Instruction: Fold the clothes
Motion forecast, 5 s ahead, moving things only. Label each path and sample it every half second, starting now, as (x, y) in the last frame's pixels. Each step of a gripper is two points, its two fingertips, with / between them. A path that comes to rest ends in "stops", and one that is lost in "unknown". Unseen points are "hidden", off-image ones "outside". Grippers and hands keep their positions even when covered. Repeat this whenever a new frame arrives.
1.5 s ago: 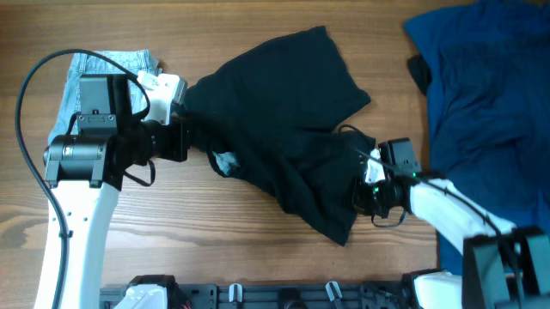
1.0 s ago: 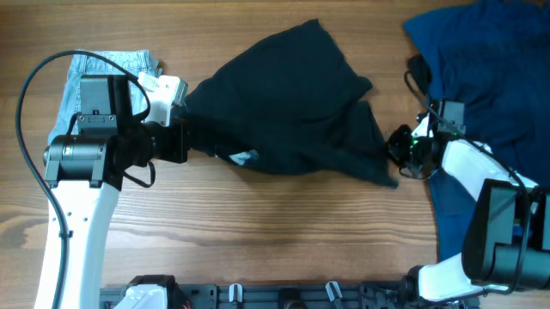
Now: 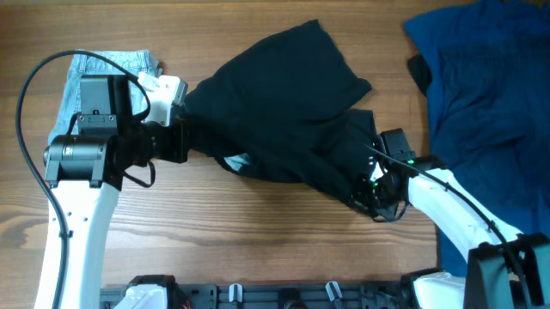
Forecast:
black shorts: (284, 113) (280, 119) (276, 125) (272, 131) (271, 133) (270, 134) stops
robot's left gripper: (196, 132)/(197, 132) (195, 131)/(198, 131) (195, 132)/(198, 132) (194, 130)/(199, 131) (194, 130)/(199, 131) (194, 128)/(199, 129) (193, 127)/(199, 128) (192, 126)/(200, 128) (192, 126)/(200, 128) (194, 126)/(201, 127) (193, 126)/(209, 129)
robot's right gripper: (353, 206)/(353, 206) (367, 158)/(371, 161) (356, 182)/(369, 189) (351, 190)/(360, 196) (356, 157)/(357, 157) (332, 183)/(348, 183) (356, 127)/(362, 127) (384, 152)/(404, 161) (410, 171)/(411, 172) (383, 142)/(383, 143) (410, 169)/(415, 173)

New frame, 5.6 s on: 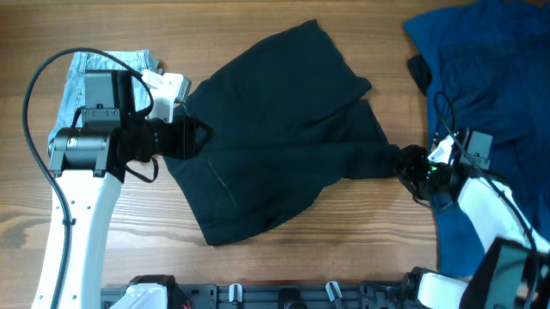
black shorts: (273, 136) (273, 136) (273, 136) (273, 136) (270, 136) (268, 136) (269, 136) (277, 127) (288, 113) (266, 105) (279, 107)
robot's left gripper: (193, 129)/(210, 132) (193, 137)/(210, 140) (194, 156)/(210, 157) (195, 159)/(211, 160) (197, 175)/(210, 174) (198, 242)/(222, 226) (211, 226)/(218, 221) (233, 177)/(233, 177) (154, 105)/(154, 105) (29, 92)/(29, 92) (77, 4)/(77, 4)
robot's right gripper: (387, 159)/(398, 175) (384, 168)/(384, 168) (393, 157)/(405, 167) (369, 161)/(376, 163) (386, 154)/(386, 154) (393, 148)/(393, 149) (393, 147)/(394, 147) (405, 129)/(406, 129) (461, 66)/(462, 67) (548, 40)/(548, 40) outside

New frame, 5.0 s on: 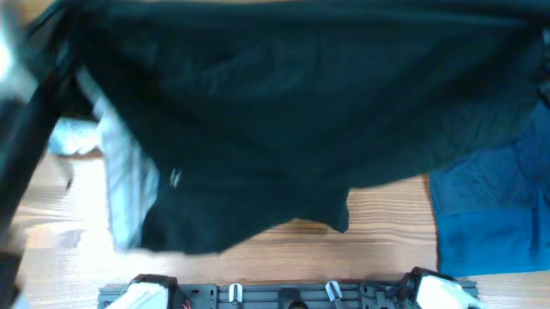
black shorts: (279, 107) (277, 102) (288, 104) (293, 114) (294, 117) (294, 117) (294, 117) (294, 117) (288, 113) (284, 113) (282, 112)
robot's left gripper: (77, 4)/(77, 4) (51, 64)/(51, 64) outside (163, 10)/(207, 17) (119, 57)/(164, 62) (192, 105)/(212, 110) (213, 104)/(225, 109) (222, 115)/(222, 115) (195, 87)/(195, 87) (178, 100)/(194, 103) (170, 111)/(190, 112)
robot's right gripper: outside outside outside outside/(410, 13) (484, 20)/(521, 43) (418, 74)/(453, 95) (377, 94)/(414, 109) (378, 93)/(414, 108) (380, 94)/(417, 108) (378, 150)/(402, 162) (358, 170)/(368, 176)

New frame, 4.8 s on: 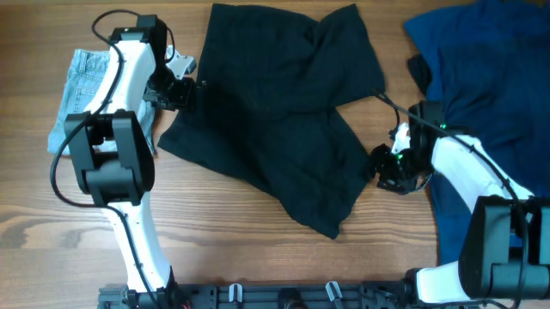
black shorts: (282, 112) (282, 112) (295, 115) (298, 114) (298, 114) (298, 112) (298, 115) stops
robot's left gripper: (176, 109)/(194, 111) (167, 130)/(189, 130) (183, 161)/(205, 158) (193, 168)/(193, 168) (193, 167)/(193, 167) (191, 167)/(191, 167) (177, 168)/(185, 166) (178, 166)/(188, 163) (177, 166)/(191, 162) (183, 159)/(192, 156) (185, 159)/(192, 156)
robot's right gripper: (360, 174)/(377, 184) (369, 174)/(369, 174) (398, 147)/(398, 148) (397, 134)/(415, 150) (373, 206)/(388, 219) (391, 197)/(392, 198) (385, 190)/(407, 206) (373, 205)/(373, 205) (389, 192)/(409, 204) (356, 216)/(356, 217) (398, 194)/(406, 199)

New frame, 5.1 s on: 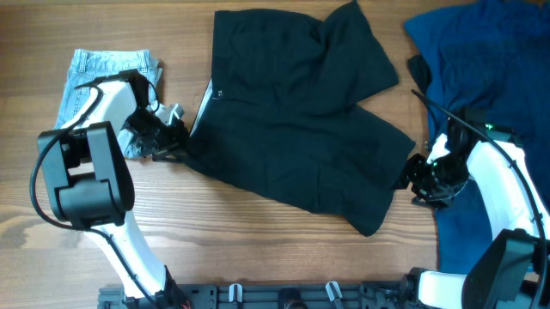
black shorts: (298, 117) (298, 117) (298, 117) (302, 117) (310, 118) (310, 118) (310, 118) (312, 121) (313, 116) (313, 120) (313, 123)
robot's left gripper: (182, 160)/(195, 156) (175, 139)/(188, 135) (192, 128)/(210, 128) (199, 142)/(218, 141) (198, 134)/(219, 134) (179, 148)/(206, 149) (186, 159)/(198, 159) (200, 165)/(200, 165) (198, 165)/(198, 165) (194, 162)/(195, 162) (194, 163)/(194, 163)
robot's right gripper: (394, 188)/(412, 200) (392, 108)/(398, 111) (381, 66)/(402, 81) (385, 84)/(385, 85) (410, 98)/(426, 111) (405, 90)/(427, 101) (392, 163)/(420, 180) (366, 218)/(386, 238) (376, 229)/(376, 229) (382, 199)/(403, 218) (350, 227)/(374, 251)

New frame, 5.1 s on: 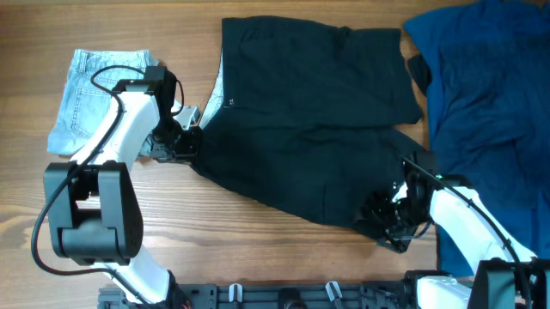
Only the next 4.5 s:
black shorts: (313, 123) (311, 119) (294, 132) (303, 119) (296, 114) (294, 114) (293, 115) (293, 115) (301, 130) (294, 135)
robot's left gripper: (194, 163)/(194, 163) (194, 165)/(194, 165) (180, 173)/(180, 173) (177, 135)/(179, 135) (157, 109)/(195, 110) (193, 112)/(196, 112) (208, 139)/(214, 139) (215, 145)/(225, 145) (210, 155)/(217, 154) (232, 98)/(237, 99)
robot's right gripper: (354, 219)/(377, 242) (380, 216)/(380, 216) (418, 140)/(419, 140) (390, 53)/(391, 53) (356, 50)/(380, 65) (385, 110)/(390, 114) (396, 147)/(396, 147) (373, 114)/(373, 114) (394, 164)/(394, 164) (355, 92)/(356, 92)

